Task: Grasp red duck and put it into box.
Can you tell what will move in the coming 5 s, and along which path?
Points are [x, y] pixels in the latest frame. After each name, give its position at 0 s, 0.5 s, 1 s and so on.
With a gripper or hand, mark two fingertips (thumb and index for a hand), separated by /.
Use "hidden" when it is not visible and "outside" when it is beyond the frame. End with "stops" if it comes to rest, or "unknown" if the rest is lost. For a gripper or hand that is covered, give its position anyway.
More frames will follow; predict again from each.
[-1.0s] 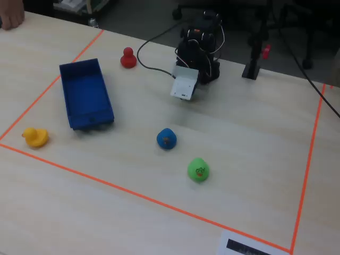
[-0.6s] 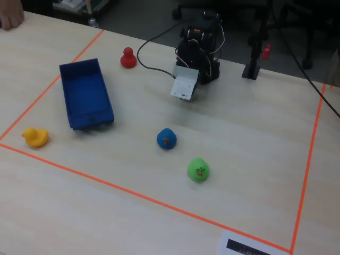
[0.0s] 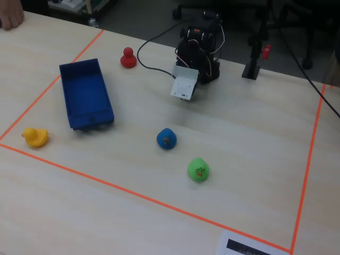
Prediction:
gripper: [184, 100]/[184, 100] [185, 101]/[185, 101] [185, 101]/[185, 101] [186, 101]/[187, 101] [169, 90]/[169, 90] [104, 35]/[104, 40] [128, 28]/[122, 35] [140, 39]/[131, 49] [134, 44]/[125, 54] [131, 46]/[123, 56] [134, 51]/[128, 58]

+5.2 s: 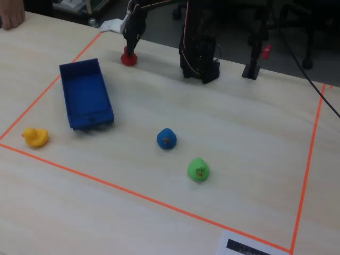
red duck: [129, 56] [129, 55] [98, 36] [83, 62] [82, 68] [81, 74] [80, 80] [79, 82] [78, 83] stops
human hand: [2, 23]/[6, 28] [2, 23]/[6, 28] [2, 23]/[6, 28] [2, 23]/[6, 29] [3, 23]/[9, 24] [4, 23]/[13, 20] [6, 23]/[16, 16] [5, 20]/[13, 20] [5, 18]/[11, 24] [5, 16]/[9, 27] [7, 18]/[10, 28]
gripper: [133, 51]/[130, 55] [133, 51]/[131, 52] [103, 33]/[101, 34] [88, 59]/[87, 61] [83, 78]/[82, 80] [75, 81]/[73, 85] [88, 64]/[88, 64] [178, 83]/[178, 83] [183, 95]/[183, 95] [184, 100]/[184, 100] [185, 100]/[185, 100]

